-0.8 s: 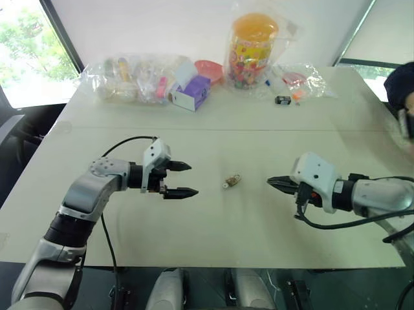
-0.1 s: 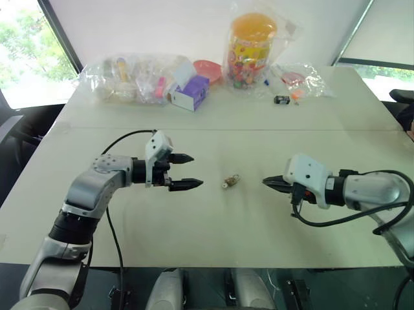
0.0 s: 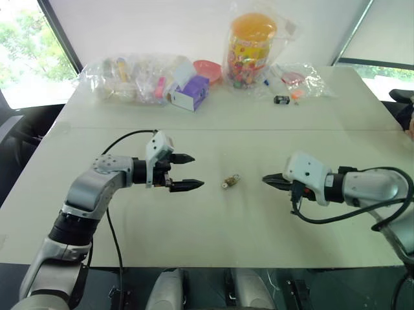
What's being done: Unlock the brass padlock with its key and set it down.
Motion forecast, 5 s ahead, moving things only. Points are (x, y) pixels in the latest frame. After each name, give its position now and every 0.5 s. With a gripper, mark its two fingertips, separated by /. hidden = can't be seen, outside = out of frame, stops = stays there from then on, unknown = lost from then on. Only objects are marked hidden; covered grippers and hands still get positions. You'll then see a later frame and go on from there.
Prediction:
brass padlock: (233, 180) (233, 180) (231, 180) (229, 177) (227, 177) (228, 174) (230, 168) (233, 162) stops
small silver key: (226, 185) (225, 185) (223, 185) (220, 180) (218, 178) (218, 174) (219, 168) (221, 162) stops
left gripper: (195, 160)/(204, 183) (197, 160)/(207, 184) (197, 160)/(206, 184) (197, 160)/(207, 184) (197, 160)/(208, 184) (202, 160)/(211, 179) (209, 159)/(214, 171) (217, 158)/(218, 163) (221, 162)/(222, 164) (223, 162)/(224, 164) (224, 161)/(226, 165)
right gripper: (263, 177)/(262, 180) (250, 162)/(247, 180) (235, 161)/(234, 187) (230, 158)/(227, 183) (226, 167)/(225, 182) (226, 169)/(225, 179) (228, 162)/(227, 173) (230, 156)/(230, 167) stops

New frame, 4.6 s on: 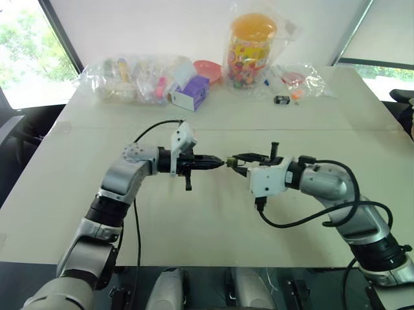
brass padlock: (235, 162) (234, 165) (234, 167) (234, 169) (232, 169) (230, 169) (228, 169) (229, 165) (230, 171) (232, 176) (228, 178)
small silver key: (223, 162) (222, 165) (221, 167) (221, 169) (219, 169) (217, 169) (216, 169) (217, 165) (219, 172) (222, 178) (219, 180)
left gripper: (224, 161)/(224, 163) (224, 161)/(226, 165) (223, 160)/(228, 168) (223, 160)/(230, 169) (222, 162)/(228, 169) (221, 164)/(227, 170) (220, 164)/(226, 169) (221, 160)/(226, 165) (223, 163)/(231, 171) (224, 167)/(235, 177) (217, 167)/(229, 181)
right gripper: (232, 156)/(232, 167) (231, 158)/(230, 170) (230, 160)/(229, 172) (229, 162)/(228, 174) (233, 155)/(231, 172) (237, 149)/(234, 171) (237, 149)/(234, 161) (228, 157)/(230, 161) (239, 167)/(239, 170) (249, 176)/(249, 179) (255, 181)/(254, 184)

